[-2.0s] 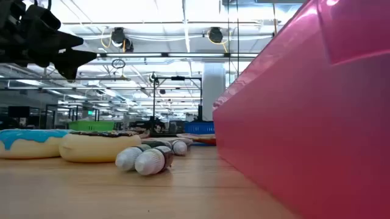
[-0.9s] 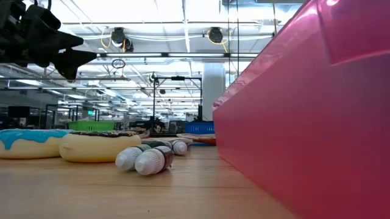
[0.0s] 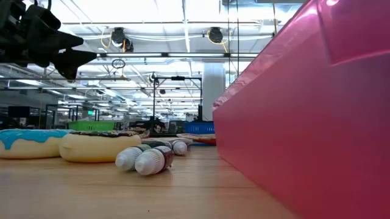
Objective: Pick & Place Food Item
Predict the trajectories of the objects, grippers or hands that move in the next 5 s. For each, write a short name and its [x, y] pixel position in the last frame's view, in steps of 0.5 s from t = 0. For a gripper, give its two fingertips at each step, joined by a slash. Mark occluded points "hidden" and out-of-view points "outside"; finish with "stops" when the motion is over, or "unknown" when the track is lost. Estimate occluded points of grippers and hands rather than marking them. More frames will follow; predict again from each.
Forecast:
red popcorn packet: [122, 136] [122, 136] [122, 136] [122, 136] [122, 136] [122, 136] [122, 136] [122, 133] [127, 104] [139, 74] [151, 73]
robot's left gripper: [96, 56]/[82, 43] [96, 56]/[82, 43] [96, 56]/[82, 43] [97, 51]/[85, 38] [98, 63]/[90, 47] [75, 126]/[86, 120] [72, 144]/[86, 142] [87, 137]/[87, 137] [122, 68]/[122, 68] [131, 49]/[131, 49] [149, 44]/[149, 44]
robot's right gripper: [307, 60]/[297, 67] [307, 60]/[297, 67] [307, 60]/[297, 67] [307, 60]/[297, 67] [307, 60]/[297, 67] [307, 59]/[297, 67] [307, 59]/[297, 67] [307, 59]/[297, 67] [307, 59]/[297, 67] [304, 57]/[295, 64] [294, 37]/[289, 50]

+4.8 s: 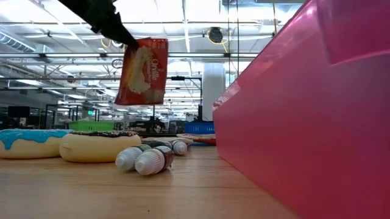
red popcorn packet: [143, 72] [169, 74] [179, 77] [186, 84] [186, 87] [192, 70] [223, 26] [256, 0] hidden hidden hidden
robot's left gripper: [141, 46]/[141, 46] [164, 45]/[164, 45] [169, 53]/[169, 53] [178, 54]/[178, 54] [178, 54]/[178, 54] [174, 40]/[175, 40] [148, 19]/[152, 12] [151, 30]/[156, 24] [157, 38]/[162, 33] stops
robot's right gripper: [300, 34]/[292, 46] [268, 34]/[266, 45] [210, 22]/[213, 33] [194, 47]/[196, 57] [197, 57]/[197, 60] [204, 47]/[204, 47] outside outside outside outside outside

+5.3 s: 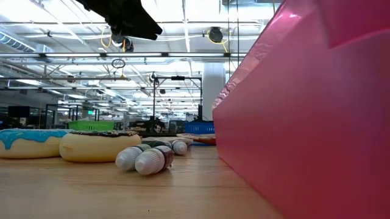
red popcorn packet: [166, 141] [166, 141] [166, 141] [166, 141] [166, 141] [166, 141] [163, 140] [156, 127] [141, 98] [130, 72] [134, 61]
robot's left gripper: [157, 37]/[162, 32] [157, 37]/[162, 32] [150, 68]/[153, 62] [147, 121]/[156, 117] [142, 143]/[154, 139] [149, 143]/[159, 138] [153, 141]/[155, 140] [147, 115]/[147, 114] [130, 61]/[130, 61] [123, 42]/[123, 42] [126, 29]/[126, 29]
robot's right gripper: outside [350, 29]/[317, 56] [290, 20]/[276, 39] [258, 24]/[248, 37] [251, 25]/[242, 37] [253, 28]/[243, 40] [253, 28]/[243, 40] [253, 30]/[244, 41] [250, 30]/[242, 41] [239, 30]/[233, 40] [220, 25]/[216, 36]

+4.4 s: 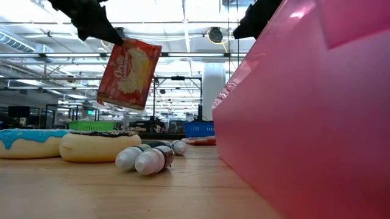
red popcorn packet: [129, 74] [133, 63] [137, 52] [140, 51] [144, 55] [147, 60] [146, 60] [147, 60] [147, 61] [157, 58] [195, 32]
robot's left gripper: [123, 43]/[123, 43] [125, 31]/[125, 31] [128, 20]/[128, 20] [131, 19]/[131, 19] [139, 26]/[139, 26] [139, 25]/[139, 25] [139, 25]/[139, 25] [138, 27]/[138, 26] [139, 26]/[139, 26] [138, 27]/[138, 23] [121, 15]/[122, 8]
robot's right gripper: [240, 29]/[233, 40] [224, 26]/[219, 36] [213, 25]/[212, 35] [208, 16]/[210, 29] [204, 18]/[206, 32] [170, 15]/[174, 30] [149, 28]/[154, 41] [157, 36]/[159, 44] [161, 32]/[162, 36] [165, 38]/[165, 38] outside

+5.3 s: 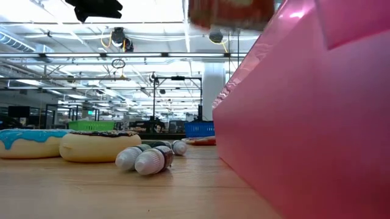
red popcorn packet: [232, 0] hidden hidden hidden [292, 40] hidden hidden hidden hidden hidden hidden
robot's right gripper: outside outside outside outside/[347, 6] [344, 16]/[313, 38] [283, 55]/[269, 67] [238, 82]/[242, 86] [246, 109]/[255, 114] [249, 123]/[260, 130] [242, 136]/[254, 143] [237, 141]/[244, 146]

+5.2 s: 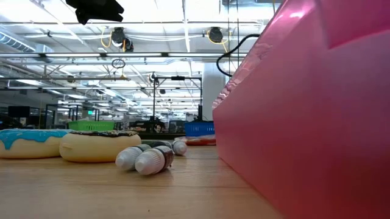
red popcorn packet: [202, 140] [198, 128] [214, 54] [243, 17] hidden hidden hidden hidden hidden [289, 27] hidden
robot's right gripper: [237, 142]/[240, 144] [227, 112]/[227, 112] [233, 27]/[233, 27] outside outside outside outside outside outside [309, 23]/[309, 23] [312, 60]/[312, 60]

